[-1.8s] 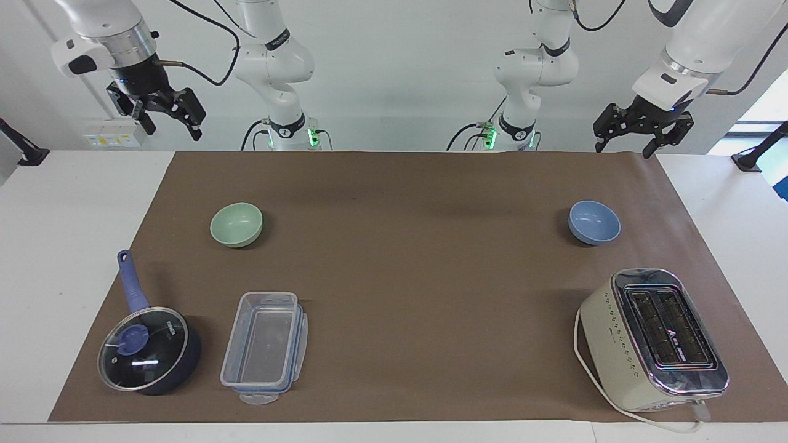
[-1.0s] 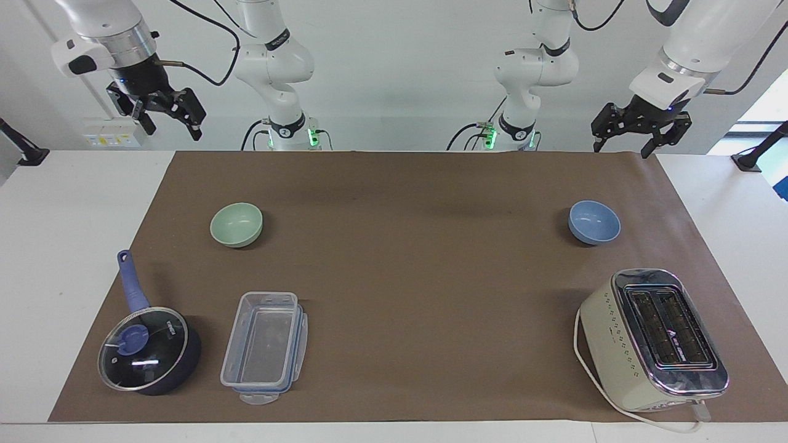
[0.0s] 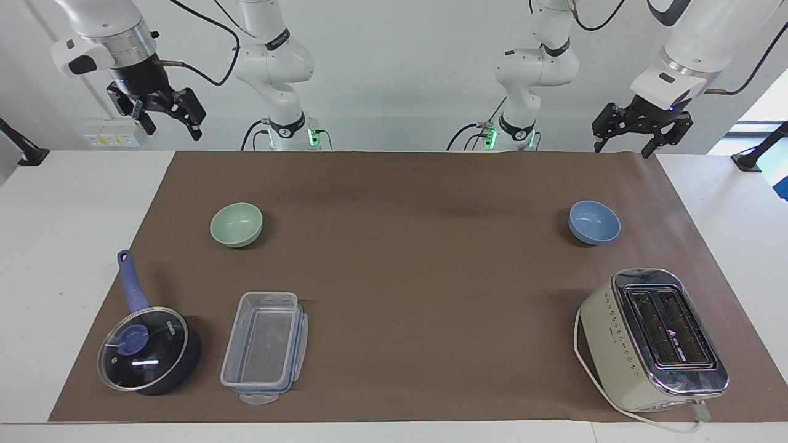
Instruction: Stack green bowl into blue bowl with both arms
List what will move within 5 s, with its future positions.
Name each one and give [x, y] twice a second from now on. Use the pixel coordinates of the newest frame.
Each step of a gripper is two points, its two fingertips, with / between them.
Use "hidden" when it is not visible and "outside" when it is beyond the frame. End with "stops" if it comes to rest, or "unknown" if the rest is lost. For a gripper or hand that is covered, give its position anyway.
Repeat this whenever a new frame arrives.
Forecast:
robot's left gripper: [600, 149]/[645, 154] [600, 149]/[645, 154] [601, 149]/[645, 154] [601, 149]/[645, 154] [602, 150]/[646, 155] [607, 152]/[651, 156] [627, 167]/[669, 172] [631, 187]/[671, 191] [630, 202]/[666, 207] [623, 211]/[656, 217] [615, 224]/[642, 229]

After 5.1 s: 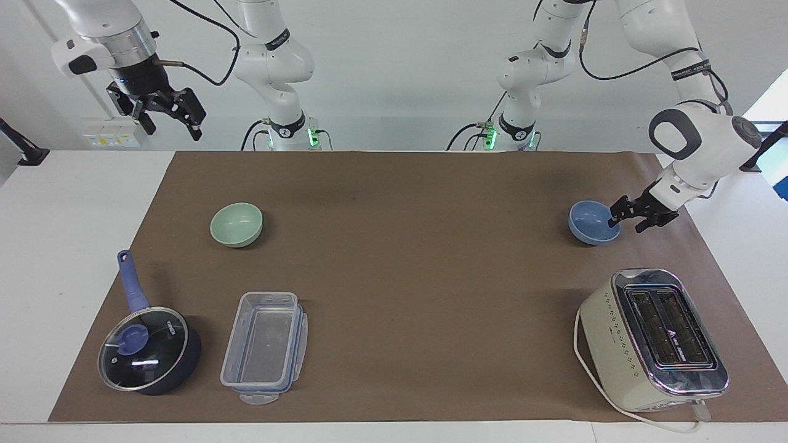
blue bowl: [593, 223] [593, 223] [596, 225] [598, 224] [593, 219] [555, 216] [497, 215] [441, 214] [402, 217] stops
robot's left gripper: [613, 225]/[640, 230] [606, 230]/[627, 233] [614, 231]/[621, 232] [617, 231]/[619, 231] [612, 223]/[614, 224] [572, 222]/[573, 222] [518, 223]/[519, 223] [447, 220]/[448, 220] [422, 222]/[423, 222] [412, 219]/[438, 222] [449, 211]/[480, 215]
robot's right gripper: [154, 131]/[197, 137] [154, 131]/[197, 137] [154, 132]/[197, 137] [154, 132]/[197, 137] [154, 132]/[197, 137] [157, 132]/[201, 137] [156, 132]/[199, 138] [156, 149]/[199, 153] [171, 187]/[212, 188] [191, 216]/[227, 215] [197, 224]/[230, 221]

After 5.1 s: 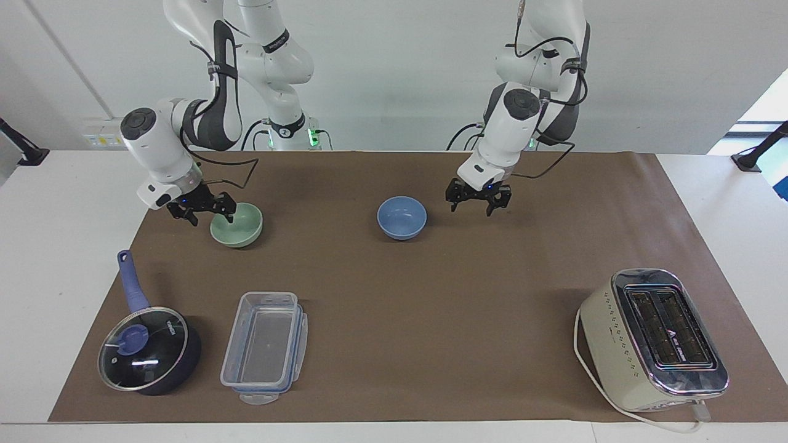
green bowl: [236, 225] [236, 225] [234, 224] [228, 218] [255, 201] [297, 194] [382, 208] [395, 206] [399, 206] stops
robot's left gripper: [456, 211]/[489, 215] [518, 198]/[555, 205] [591, 176]/[635, 184] [609, 172]/[654, 179] [603, 166]/[646, 172] stops
robot's right gripper: [198, 223]/[230, 221] [201, 227]/[231, 224] [214, 230]/[218, 229] [200, 214]/[202, 214] [221, 193]/[223, 193] [306, 199]/[308, 199] [357, 209]/[359, 209] [371, 206]/[373, 206] [374, 207]/[375, 207] [376, 212]/[377, 212] [381, 211]/[382, 211]

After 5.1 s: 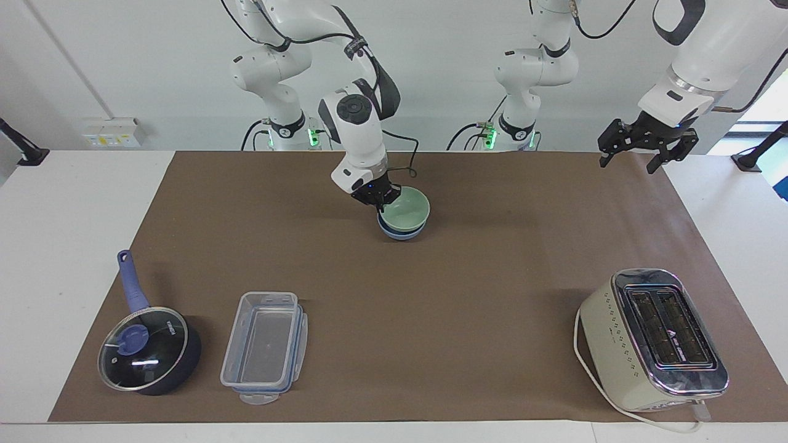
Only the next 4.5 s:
robot's right gripper: [380, 211]/[382, 211] [379, 211]/[381, 211] [380, 213]/[381, 213] [375, 213]/[386, 213] [357, 214]/[391, 213] [292, 201]/[330, 203] [222, 165]/[262, 169] [173, 141]/[214, 145] [162, 137]/[206, 140] [165, 140]/[209, 144]

